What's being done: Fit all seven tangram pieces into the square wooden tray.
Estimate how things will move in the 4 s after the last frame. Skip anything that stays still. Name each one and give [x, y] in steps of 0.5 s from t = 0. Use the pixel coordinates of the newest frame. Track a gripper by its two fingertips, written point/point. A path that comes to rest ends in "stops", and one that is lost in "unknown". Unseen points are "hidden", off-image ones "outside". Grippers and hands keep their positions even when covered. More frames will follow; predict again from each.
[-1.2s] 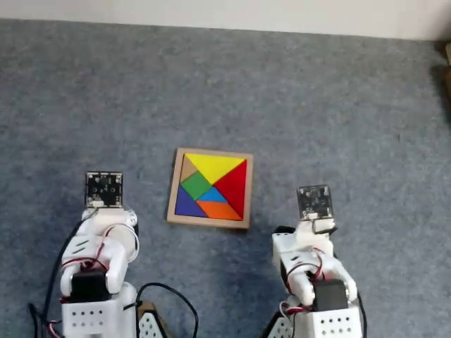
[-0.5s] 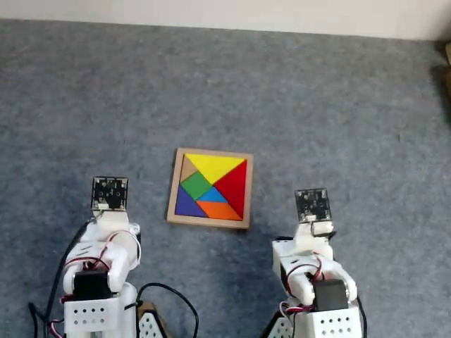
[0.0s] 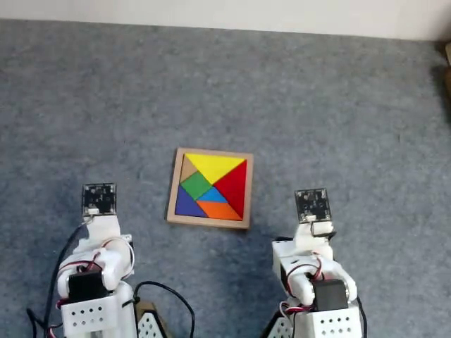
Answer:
left gripper: [111, 248]/[105, 248] [121, 248]/[116, 248] stops

